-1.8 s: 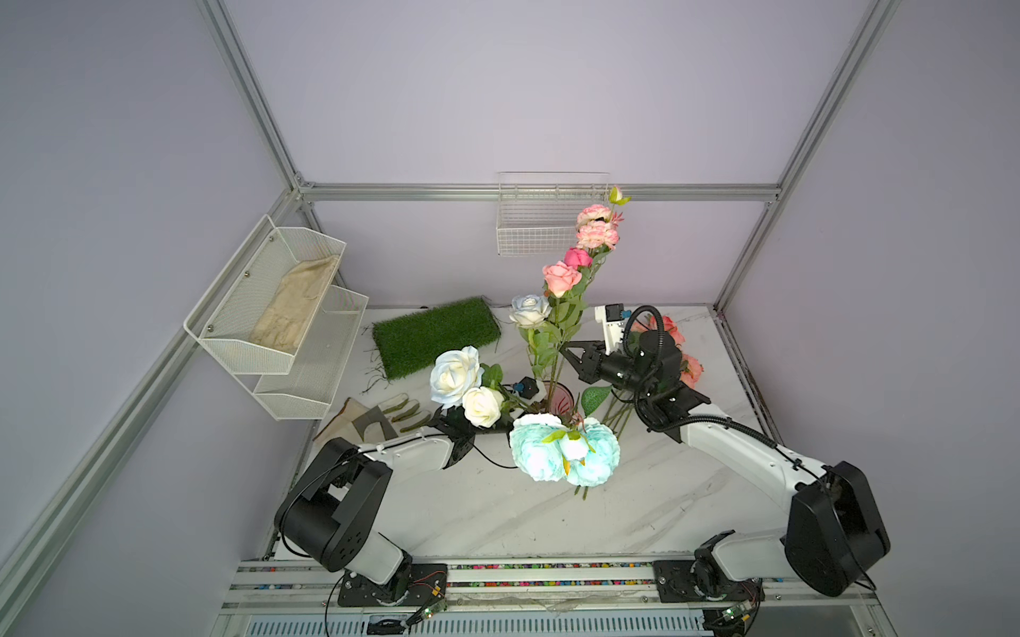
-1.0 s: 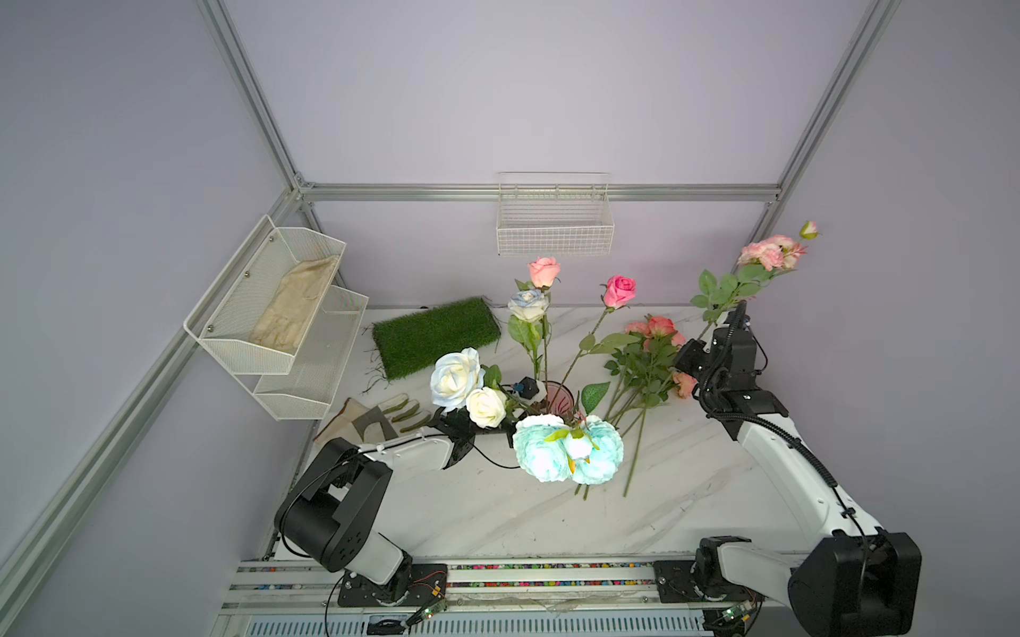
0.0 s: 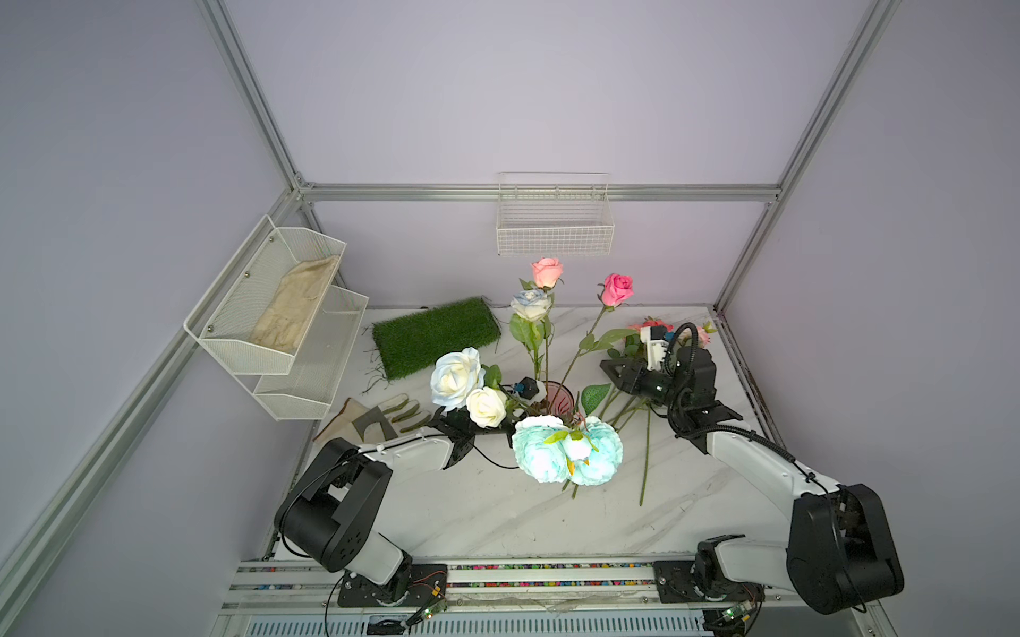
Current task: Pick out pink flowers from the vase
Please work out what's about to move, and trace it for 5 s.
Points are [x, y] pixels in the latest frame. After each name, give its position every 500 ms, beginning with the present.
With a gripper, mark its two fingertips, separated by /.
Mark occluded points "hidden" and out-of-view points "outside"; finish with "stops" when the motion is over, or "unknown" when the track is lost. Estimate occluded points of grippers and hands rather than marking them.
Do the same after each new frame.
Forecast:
hot pink rose: [601, 325] [602, 326] [594, 315] [647, 300] [691, 337] [662, 366] stops
light pink rose: [545, 311] [545, 311] [549, 312] [555, 314] [593, 325] [586, 315] [585, 314] [585, 312] [590, 307] [696, 286] [689, 318]
robot's right gripper: [601, 363]/[608, 365] [572, 379]/[577, 374] [562, 366]/[564, 365] [607, 335]/[609, 336] [668, 372]/[670, 373] [634, 372]/[644, 378] [573, 372]/[579, 371] [567, 370]/[572, 367] [559, 360]/[560, 359] [654, 320]/[657, 321] [649, 354]/[651, 355]

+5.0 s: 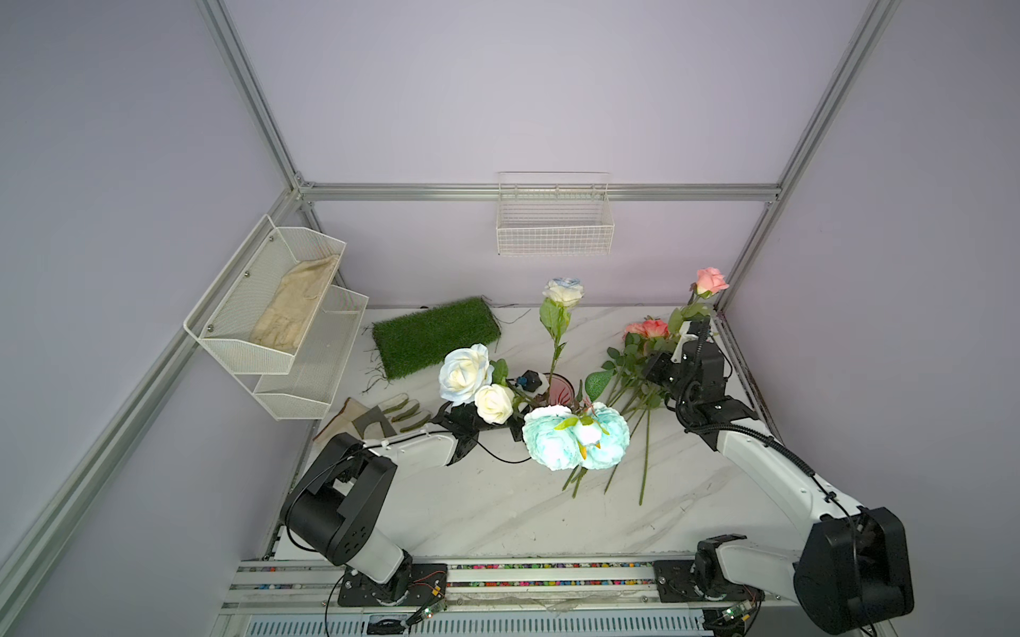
light pink rose: [690, 315] [671, 350] [674, 373] stops
robot's left gripper: [551, 405]/[555, 415] [551, 391]/[557, 400] [538, 386]/[560, 414] [533, 384]/[556, 412] [517, 369]/[546, 398] [472, 394]/[506, 414] [384, 397]/[425, 394] [389, 395]/[428, 393] [388, 388]/[428, 385] [388, 386]/[427, 383] [408, 385]/[408, 385]
robot's right gripper: [651, 352]/[653, 353] [634, 372]/[638, 375] [632, 380]/[640, 385] [630, 377]/[639, 382] [640, 370]/[649, 375] [664, 367]/[680, 374] [657, 387]/[694, 397] [640, 381]/[677, 384] stops

